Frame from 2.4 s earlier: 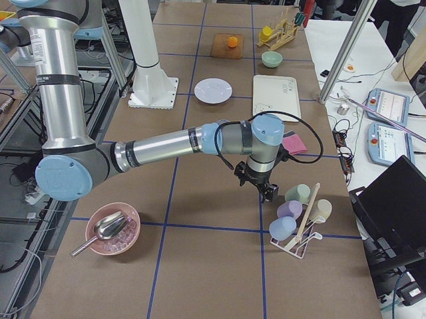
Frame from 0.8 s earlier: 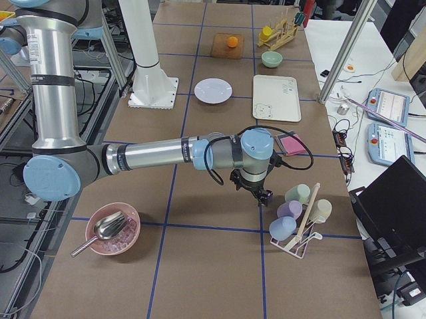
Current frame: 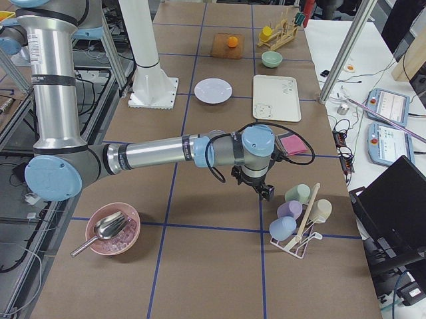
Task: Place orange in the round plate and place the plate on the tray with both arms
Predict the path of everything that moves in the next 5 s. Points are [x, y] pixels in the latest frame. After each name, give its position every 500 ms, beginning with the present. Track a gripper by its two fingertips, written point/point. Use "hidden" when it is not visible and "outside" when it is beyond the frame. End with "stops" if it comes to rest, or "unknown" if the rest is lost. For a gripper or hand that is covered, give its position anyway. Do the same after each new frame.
orange: [232, 42] [232, 42] [232, 42] [232, 42] [232, 42] [232, 42] [232, 42] [233, 43] [235, 45] [237, 47] [224, 61]
robot's left gripper: outside/[241, 1] outside/[241, 3] [246, 6]/[239, 11] [237, 27]/[230, 33] [236, 33]/[229, 39] [237, 36]/[230, 42] [237, 36]/[230, 42] [237, 37]/[231, 43] [238, 39]/[232, 44] [240, 44]/[235, 48] [231, 57]/[226, 62]

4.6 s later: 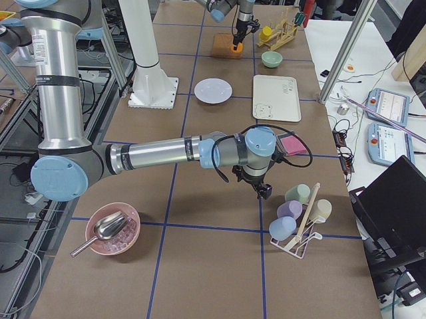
orange: [237, 47] [221, 64] [217, 77] [214, 87] [214, 88] [214, 89] [214, 90] hidden hidden [214, 90] [214, 89]
robot's left gripper: [241, 45]/[236, 49] [228, 61]/[223, 65] [219, 79]/[214, 84] [219, 85]/[214, 91] [218, 86]/[214, 91] [222, 84]/[216, 91] [229, 69]/[223, 76] [241, 53]/[234, 59] [249, 38]/[242, 43] stops
robot's right gripper: [240, 181]/[258, 196] [241, 179]/[260, 194] [241, 179]/[259, 194] [241, 179]/[259, 194] [242, 179]/[260, 194] [242, 177]/[260, 192] [242, 159]/[256, 173] [230, 127]/[239, 142] [220, 96]/[222, 111] [212, 81]/[209, 97] [211, 83]/[207, 98]

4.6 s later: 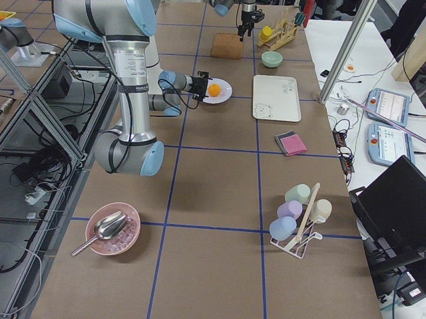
orange: [214, 90] [214, 89] [214, 89] [213, 89] [212, 89] [213, 88] [213, 87] [217, 84] [224, 78] [239, 74] [264, 77]
round white plate: [213, 91] [213, 90] [214, 90] [213, 89] [212, 89] [212, 88] [213, 87] [214, 86] [219, 80] [234, 75] [259, 78]
robot's right gripper: [212, 81]/[208, 96] [211, 83]/[206, 98] [211, 89]/[206, 103] [214, 89]/[209, 104] [215, 89]/[209, 103] [214, 90]/[209, 103] [212, 93]/[210, 98] [212, 91]/[212, 93] [217, 84]/[217, 84] [227, 78]/[226, 79] [254, 85]/[254, 86]

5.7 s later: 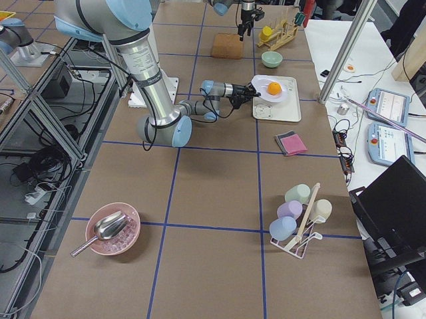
robot's left gripper: [250, 35]/[243, 40] [250, 35]/[243, 40] [250, 35]/[243, 40] [250, 35]/[243, 40] [250, 35]/[243, 40] [251, 35]/[244, 40] [255, 25]/[247, 30] [256, 7]/[248, 12] outside/[244, 4] [248, 2]/[241, 6] [248, 3]/[242, 8]
robot's right gripper: [261, 95]/[261, 95] [257, 98]/[257, 99] [257, 92]/[253, 99] [241, 82]/[237, 94] [236, 90]/[236, 106] [245, 111]/[252, 125] [252, 148]/[265, 159] [245, 177]/[260, 191] [231, 188]/[244, 205] [226, 188]/[239, 206] [227, 191]/[239, 209]

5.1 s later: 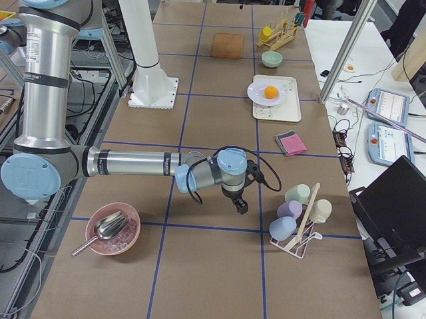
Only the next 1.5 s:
robot's right gripper: [227, 191]/[239, 210] [226, 195]/[238, 214] [226, 197]/[237, 216] [228, 199]/[237, 219]

